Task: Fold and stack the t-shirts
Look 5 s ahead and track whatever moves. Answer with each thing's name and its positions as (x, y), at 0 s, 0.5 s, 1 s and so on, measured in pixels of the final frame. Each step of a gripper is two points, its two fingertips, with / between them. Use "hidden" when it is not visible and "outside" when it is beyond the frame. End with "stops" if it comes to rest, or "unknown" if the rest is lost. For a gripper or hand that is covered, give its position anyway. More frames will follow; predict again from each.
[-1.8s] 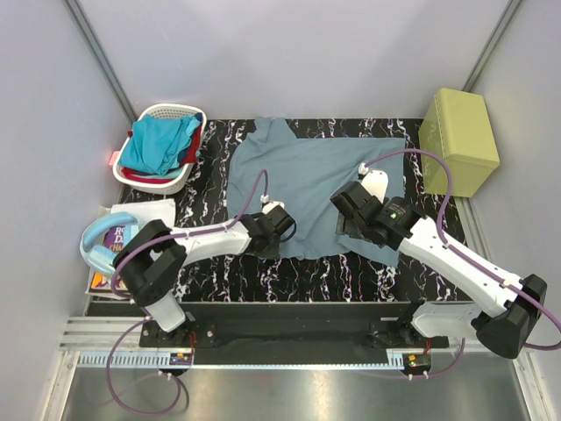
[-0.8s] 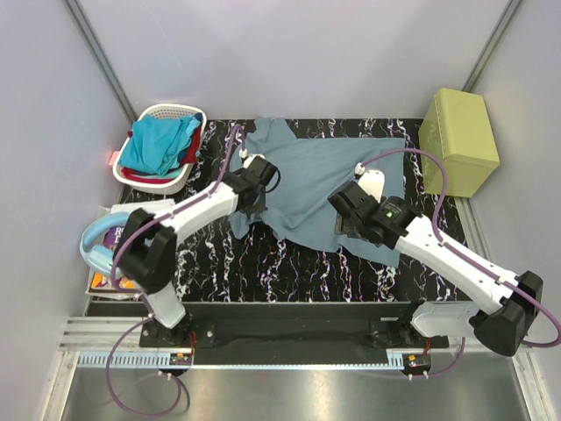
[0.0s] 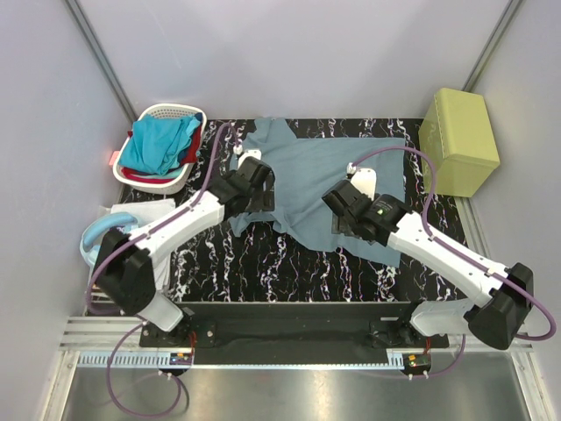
robot's left gripper: (243, 204)/(268, 203) (247, 216)/(263, 216) (248, 213)/(259, 213) (252, 216)/(252, 216) (236, 231)/(236, 231) (224, 258)/(224, 258) (225, 262)/(225, 262) (228, 260)/(228, 260) (230, 258)/(230, 258) (233, 257)/(233, 257) (234, 255)/(234, 255)
robot's right gripper: (341, 224)/(362, 225) (341, 224)/(361, 225) (341, 224)/(362, 225) (342, 224)/(361, 225) (341, 228)/(360, 230) (354, 257)/(372, 262) (359, 258)/(373, 265) (366, 255)/(378, 264) (365, 258)/(377, 266) (374, 257)/(386, 265) (376, 255)/(387, 263)

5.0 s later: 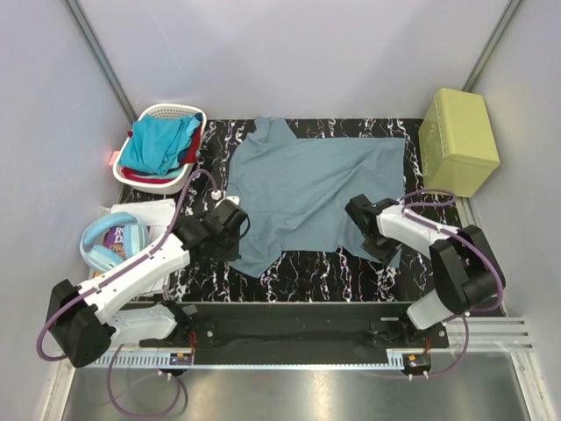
robot's left gripper: (234, 255)/(234, 255) (234, 255)/(234, 255) (234, 252)/(234, 252) (234, 252)/(234, 252) (235, 252)/(235, 252) (237, 251)/(237, 251) (235, 252)/(235, 252) (225, 259)/(225, 259) (216, 280)/(216, 280) (231, 258)/(231, 258) (234, 256)/(234, 256)
robot's right gripper: (376, 255)/(387, 263) (376, 254)/(387, 261) (378, 256)/(379, 257) (379, 259)/(388, 266) (382, 265)/(390, 271) (395, 256)/(405, 264) (388, 266)/(398, 274) (388, 255)/(398, 263) (390, 250)/(400, 257) (382, 250)/(392, 255) (382, 261)/(392, 268)

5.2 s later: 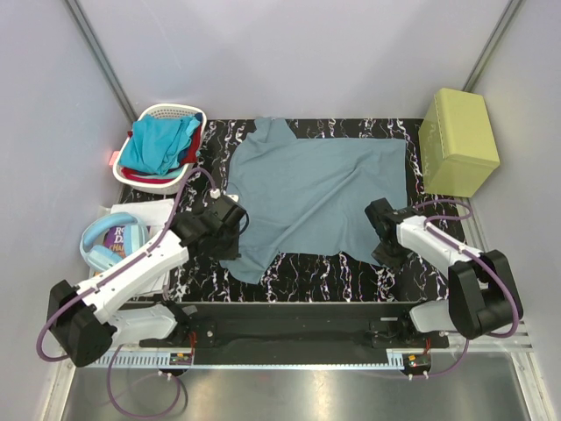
robot's left gripper: (235, 256)/(235, 256) (236, 255)/(236, 255) (238, 254)/(238, 254) (237, 254)/(237, 254) (237, 253)/(237, 253) (243, 218)/(243, 218) (242, 205)/(242, 205) (254, 172)/(254, 172) (257, 182)/(257, 182) (251, 188)/(251, 188) (250, 194)/(250, 194)
robot's right gripper: (384, 264)/(393, 271) (382, 261)/(392, 268) (381, 260)/(391, 267) (380, 260)/(383, 262) (377, 258)/(389, 267) (382, 231)/(396, 242) (385, 233)/(400, 242) (386, 236)/(401, 244) (379, 249)/(395, 257) (376, 263)/(391, 272) (374, 254)/(388, 264)

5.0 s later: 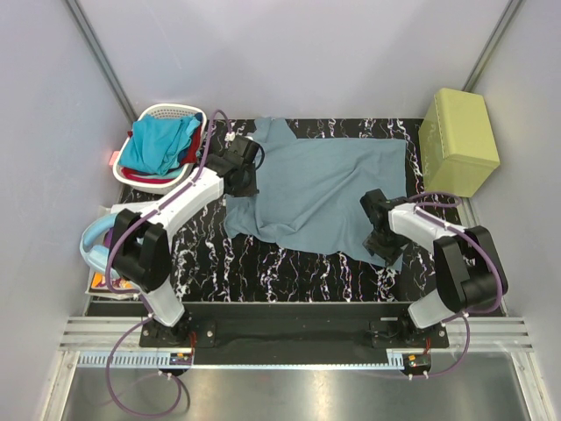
grey-blue t-shirt: (316, 192) (316, 192) (316, 192) (315, 195) (315, 201) (314, 208) (314, 205) (314, 200) (315, 199) stops
robot's left gripper: (250, 194)/(250, 194) (252, 194)/(252, 194) (250, 197)/(250, 197) (244, 213)/(244, 213) (236, 240)/(236, 240) (225, 252)/(225, 252) (226, 224)/(226, 224) (221, 211)/(221, 211) (227, 204)/(227, 204) (228, 194)/(228, 194) (235, 188)/(235, 188)
robot's right gripper: (374, 255)/(388, 264) (377, 258)/(378, 259) (383, 259)/(383, 259) (395, 242)/(395, 242) (400, 251)/(400, 251) (403, 260)/(403, 260) (396, 244)/(396, 244) (405, 245)/(405, 245) (412, 243)/(412, 243) (409, 234)/(409, 234) (407, 234)/(407, 234)

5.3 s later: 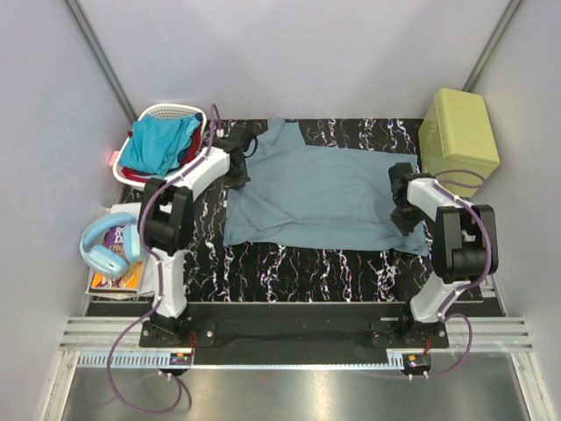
robot's left gripper: (237, 188)/(237, 188) (218, 176)/(247, 169) (247, 210)/(276, 209) (262, 225)/(291, 227) (261, 228)/(290, 229) (252, 231)/(281, 232) (245, 225)/(273, 226) (232, 220)/(251, 217) (238, 231)/(251, 229) (237, 234)/(250, 232) (236, 236)/(249, 234)
robot's right gripper: (406, 233)/(406, 233) (406, 218)/(417, 227) (391, 230)/(404, 238) (389, 235)/(401, 243) (400, 217)/(411, 224) (395, 198)/(407, 206) (350, 213)/(367, 219) (324, 228)/(342, 231) (307, 223)/(324, 225) (289, 232)/(300, 232) (274, 231)/(289, 231)

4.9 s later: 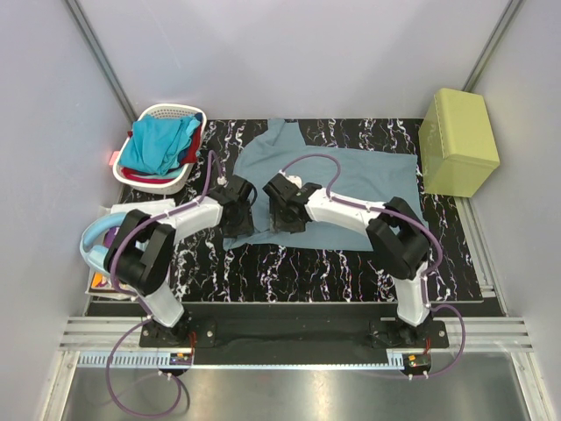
robot's left gripper: (236, 236)/(249, 233) (235, 237)/(248, 234) (235, 238)/(248, 235) (235, 238)/(248, 236) (236, 238)/(249, 236) (237, 239)/(249, 236) (238, 239)/(250, 237) (236, 231)/(260, 228) (252, 168)/(276, 165) (248, 153)/(272, 149) (246, 193)/(272, 191)
robot's right gripper: (276, 231)/(291, 231) (267, 227)/(280, 227) (274, 226)/(276, 226) (275, 218)/(275, 218) (273, 193)/(273, 193) (290, 195)/(290, 195) (309, 195)/(310, 196) (314, 181)/(332, 184) (366, 167)/(382, 175) (367, 151)/(381, 159) (370, 185)/(384, 192)

